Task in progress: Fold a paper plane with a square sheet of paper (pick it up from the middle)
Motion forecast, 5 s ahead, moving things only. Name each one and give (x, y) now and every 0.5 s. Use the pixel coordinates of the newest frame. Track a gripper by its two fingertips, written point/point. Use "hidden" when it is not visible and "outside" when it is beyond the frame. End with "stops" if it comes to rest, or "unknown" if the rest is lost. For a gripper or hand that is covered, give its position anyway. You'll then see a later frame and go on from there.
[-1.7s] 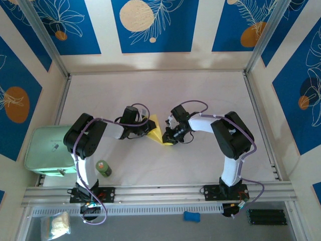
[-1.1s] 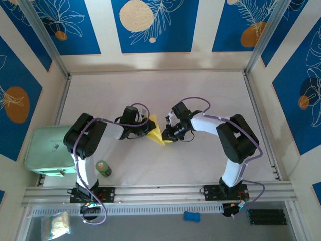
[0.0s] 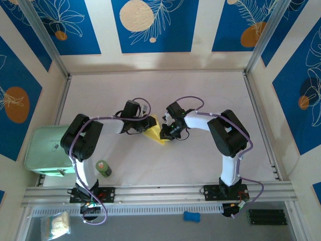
robot's left gripper: (154, 126)/(156, 124) (153, 125)/(156, 124) (152, 126)/(154, 125) (152, 124)/(154, 123) (145, 118)/(147, 117) (136, 113)/(139, 112) (151, 121)/(153, 120) (149, 124)/(151, 123) (150, 123)/(151, 122) (150, 123)/(152, 122) (150, 121)/(152, 120)
robot's right gripper: (162, 139)/(163, 139) (162, 139)/(163, 139) (162, 140)/(163, 140) (163, 140)/(163, 140) (163, 140)/(164, 140) (163, 140)/(163, 140) (164, 140)/(164, 140) (164, 140)/(164, 140) (160, 135)/(161, 135) (155, 131)/(155, 131) (156, 132)/(156, 132)

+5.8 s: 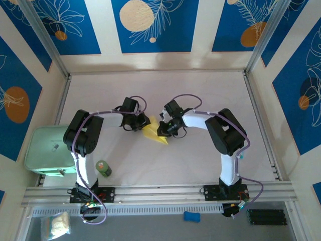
yellow folded paper: (153, 130) (153, 130) (152, 129) (151, 128) (151, 126) (151, 116) (149, 114) (150, 113) (149, 112) (145, 111) (141, 110)
robot's left gripper: (148, 125)/(149, 124) (148, 125)/(149, 124) (148, 123)/(151, 120) (137, 121)/(144, 116) (134, 123)/(141, 117) (139, 117)/(144, 111) (146, 109)/(148, 106) (149, 111)/(150, 108) (150, 110)/(151, 108) (148, 110)/(149, 110) (142, 109)/(143, 109)
robot's right gripper: (159, 136)/(159, 136) (166, 141)/(166, 141) (167, 136)/(170, 137) (159, 125)/(163, 126) (156, 125)/(157, 125) (154, 113)/(154, 113) (154, 109)/(154, 109) (154, 108)/(154, 108) (154, 107)/(154, 108) (167, 102)/(171, 105) (180, 107)/(188, 110)

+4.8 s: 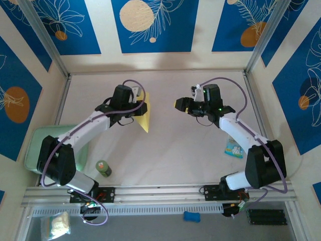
yellow folded paper: (142, 110) (140, 111) (139, 112) (139, 116) (142, 122) (145, 123) (149, 123) (152, 124) (155, 128) (158, 133) (157, 133)
robot's left gripper: (145, 108)/(146, 108) (139, 111)/(141, 112) (141, 115)/(143, 116) (143, 117)/(146, 120) (157, 125)/(165, 128) (142, 124)/(148, 123) (139, 121)/(145, 120) (147, 128)/(151, 127) (154, 133)/(158, 132) (150, 134)/(154, 133) (149, 137)/(152, 136)
robot's right gripper: (175, 105)/(182, 107) (185, 110)/(194, 112) (191, 115)/(200, 118) (191, 115)/(200, 119) (191, 111)/(199, 116) (180, 114)/(188, 118) (174, 117)/(182, 121) (172, 117)/(181, 121) (165, 128)/(171, 131) (162, 128)/(168, 130) (164, 125)/(169, 127)

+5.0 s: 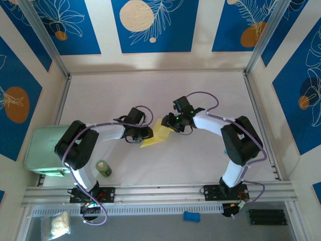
yellow folded paper: (157, 133) (157, 132) (157, 132) (157, 132) (156, 132) (161, 129) (169, 127) (170, 127) (171, 128) (171, 129) (172, 131)
robot's left gripper: (149, 137)/(152, 136) (148, 137)/(151, 136) (148, 137)/(151, 136) (148, 137)/(151, 136) (148, 137)/(151, 136) (146, 131)/(153, 129) (155, 130)/(163, 136) (163, 136)/(167, 143) (166, 135)/(167, 138) (167, 134)/(168, 137) (167, 137)/(168, 138)
robot's right gripper: (164, 125)/(170, 127) (166, 133)/(171, 138) (163, 136)/(167, 140) (162, 135)/(165, 137) (162, 134)/(163, 135) (167, 130)/(167, 130) (176, 128)/(176, 128) (178, 127)/(178, 127) (178, 127)/(178, 127) (178, 128)/(178, 128) (177, 129)/(180, 134)

